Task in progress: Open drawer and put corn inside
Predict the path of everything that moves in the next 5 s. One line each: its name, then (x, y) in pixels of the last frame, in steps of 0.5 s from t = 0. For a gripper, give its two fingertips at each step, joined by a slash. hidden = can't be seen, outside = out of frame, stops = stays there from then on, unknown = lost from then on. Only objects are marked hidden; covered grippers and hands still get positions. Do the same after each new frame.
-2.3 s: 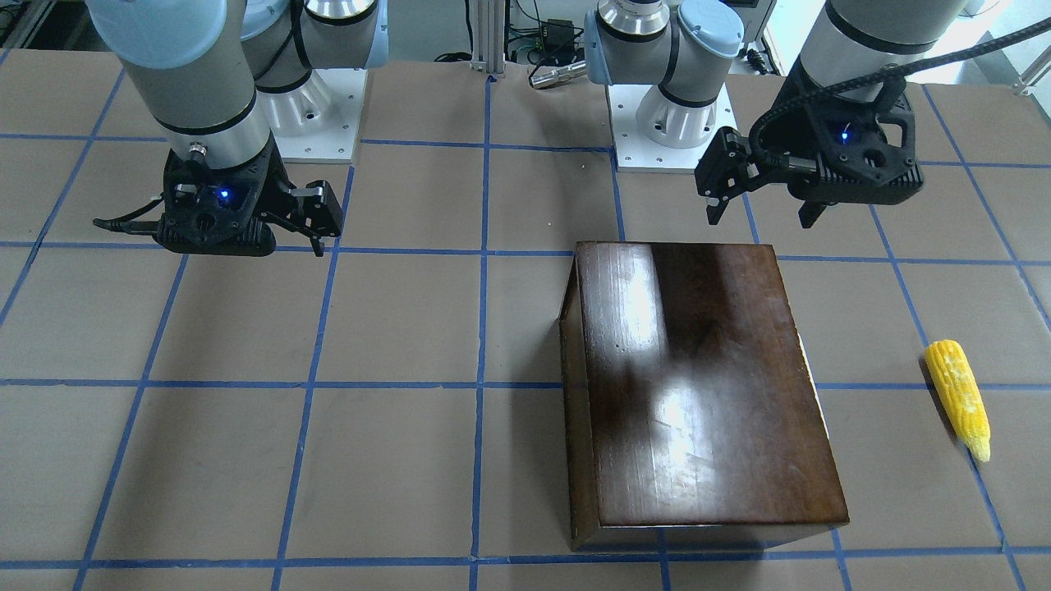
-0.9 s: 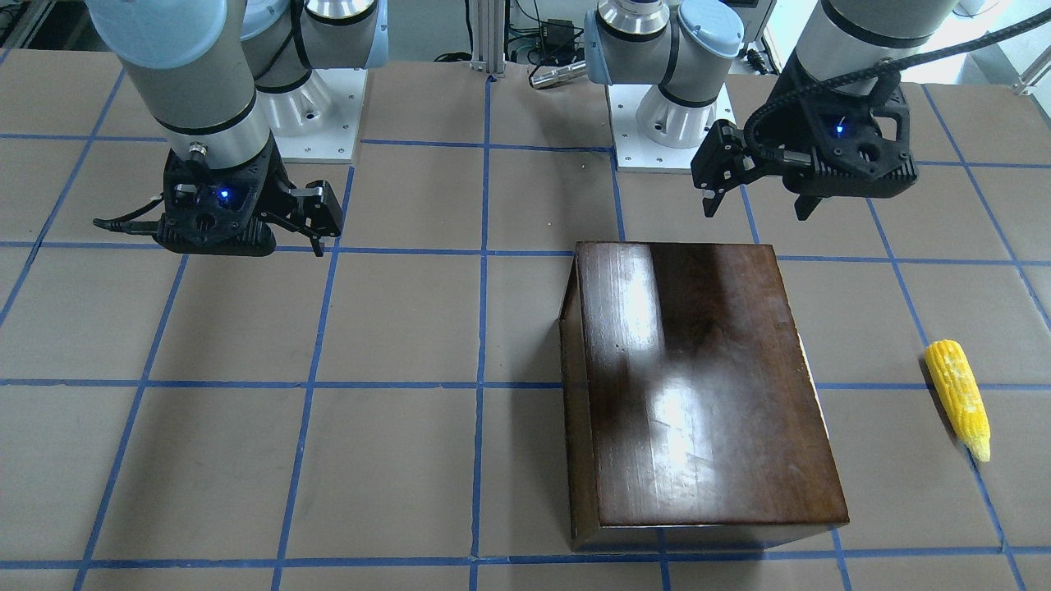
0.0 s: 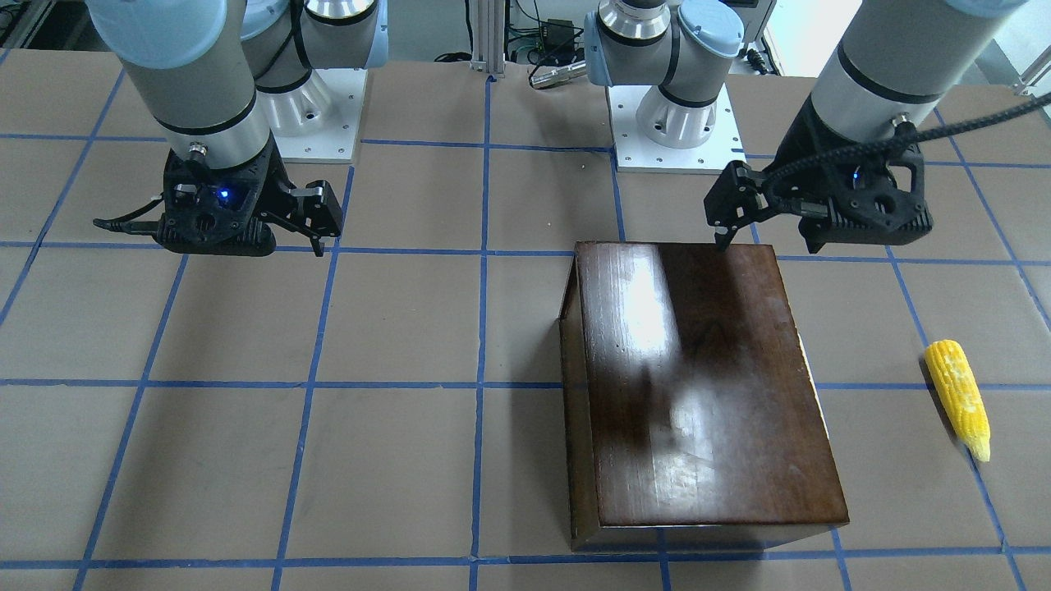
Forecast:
robot's left gripper: (804, 247)/(721, 244) (878, 314)/(800, 309) (916, 359)/(845, 350) (903, 382)/(840, 374) (885, 388)/(826, 380) (874, 387)/(817, 378) (863, 389)/(808, 381) (848, 388)/(795, 380) stops

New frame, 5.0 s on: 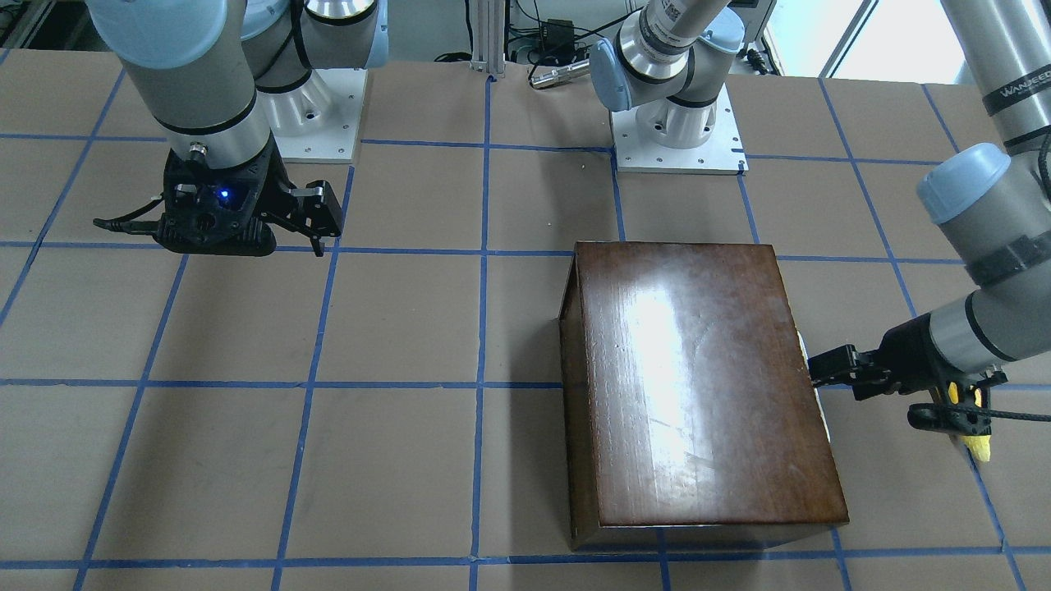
wooden drawer: hidden (746, 387) (762, 387) (779, 387) (789, 388) (800, 389) stops
robot's left gripper: (850, 393)/(798, 385) (864, 398)/(813, 391) (883, 396)/(833, 391) (895, 395)/(846, 391) (916, 394)/(868, 391) (926, 392)/(878, 390) (937, 392)/(887, 390) (977, 374)/(921, 375) (1011, 378)/(953, 375) (992, 384)/(939, 381) (979, 390)/(927, 387)

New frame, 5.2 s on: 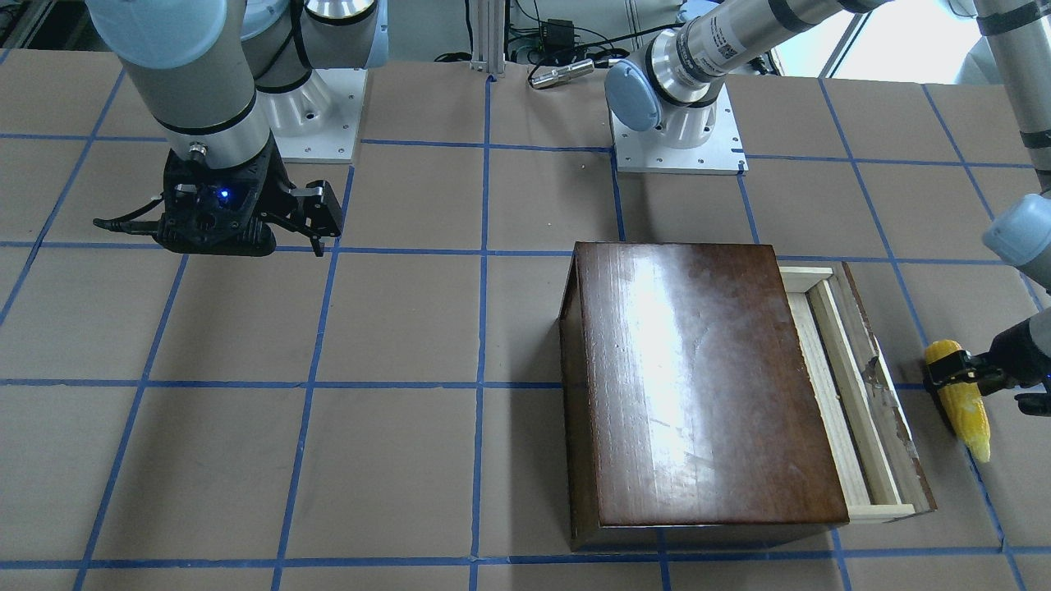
yellow corn cob: (959, 397) (957, 398) (969, 390) (988, 376) (1008, 363) (960, 365) (910, 371) (886, 374) (861, 377) (850, 379) (841, 381)
robot's left gripper: (976, 392)/(926, 389) (959, 395)/(933, 393) (970, 389)/(954, 388) (1010, 369)/(991, 368) (1019, 353)/(996, 350) (945, 361)/(921, 357) (905, 366)/(883, 364) (867, 367)/(846, 365) (858, 371)/(838, 369) (885, 365)/(830, 360) (896, 340)/(832, 335)

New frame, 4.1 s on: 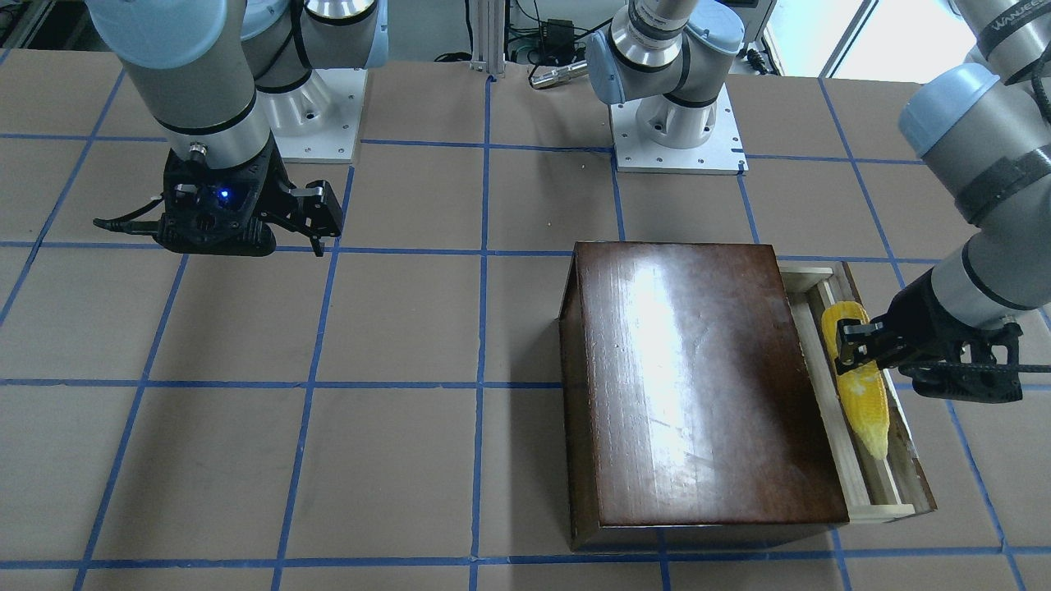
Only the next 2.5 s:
yellow corn cob: (857, 378) (848, 379) (840, 381) (831, 382) stops
robot's left gripper: (858, 371)/(838, 369) (890, 363)/(830, 358) (890, 335)/(824, 330) (808, 295)/(733, 292) (746, 240)/(666, 236) (744, 227)/(664, 223)

